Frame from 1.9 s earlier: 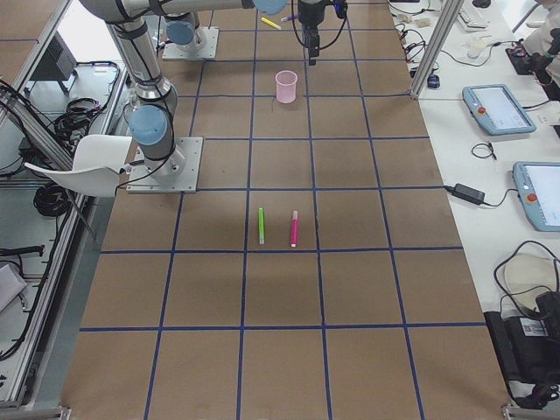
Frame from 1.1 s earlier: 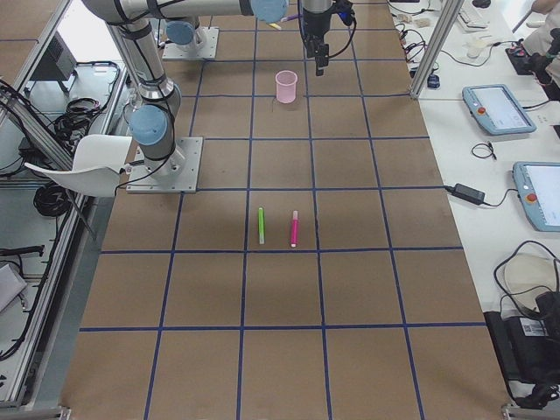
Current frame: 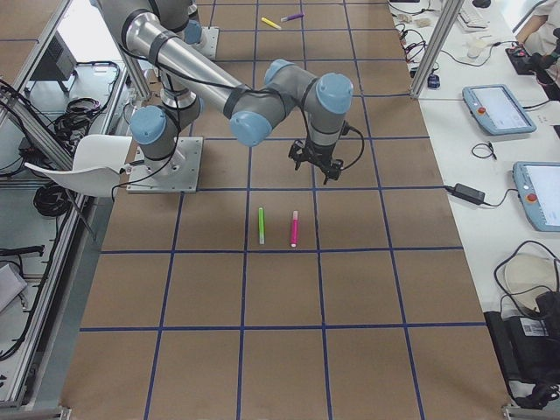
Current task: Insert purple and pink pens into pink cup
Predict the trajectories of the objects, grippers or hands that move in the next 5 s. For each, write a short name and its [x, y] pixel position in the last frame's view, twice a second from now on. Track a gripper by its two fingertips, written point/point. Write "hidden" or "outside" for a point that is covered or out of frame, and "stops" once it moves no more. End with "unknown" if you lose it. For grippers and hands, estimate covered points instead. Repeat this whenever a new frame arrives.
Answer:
pink pen: [294, 228] [294, 228] [294, 228] [294, 228] [294, 228] [296, 229] [300, 222] [306, 184] [313, 135] [308, 92] [301, 70]
robot's left gripper: outside outside outside/[310, 3] [301, 2]/[307, 10] [300, 9]/[305, 16] [299, 14]/[303, 18] [300, 16]/[302, 18] [303, 13]/[304, 14] outside outside outside
robot's right gripper: [299, 171]/[325, 184] [294, 209]/[321, 215] [287, 226]/[313, 228] [285, 234]/[310, 235] [288, 237]/[307, 238] [294, 238]/[300, 239] [297, 235]/[302, 235] [304, 200]/[309, 200] [310, 146]/[316, 146] [308, 92]/[314, 92] [296, 74]/[301, 74]

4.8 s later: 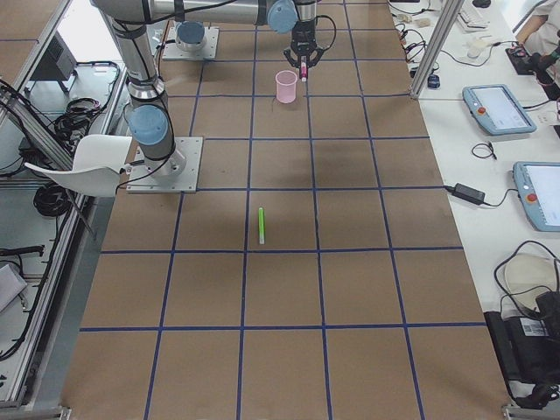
pink pen: [304, 68] [297, 73] [290, 77] [285, 82] [285, 87] stops
purple pen: hidden hidden hidden [318, 7] [317, 9] [310, 33] [300, 56] [299, 63] [298, 68] [297, 74] [293, 78]
robot's left gripper: outside [331, 0]/[332, 2] [329, 0]/[331, 2] [329, 1]/[331, 2] [327, 4]/[329, 5] [324, 22]/[326, 23] [313, 46]/[314, 48] [306, 58]/[307, 60] [307, 63]/[308, 65] [306, 65]/[307, 68] [303, 57]/[309, 67]
robot's right gripper: [301, 78]/[306, 78] [292, 72]/[296, 72] [287, 79]/[292, 79] [285, 81]/[291, 80] [287, 72]/[308, 70] [301, 65]/[326, 67] [303, 59]/[325, 66] [307, 58]/[318, 74] [310, 53]/[313, 70] stops

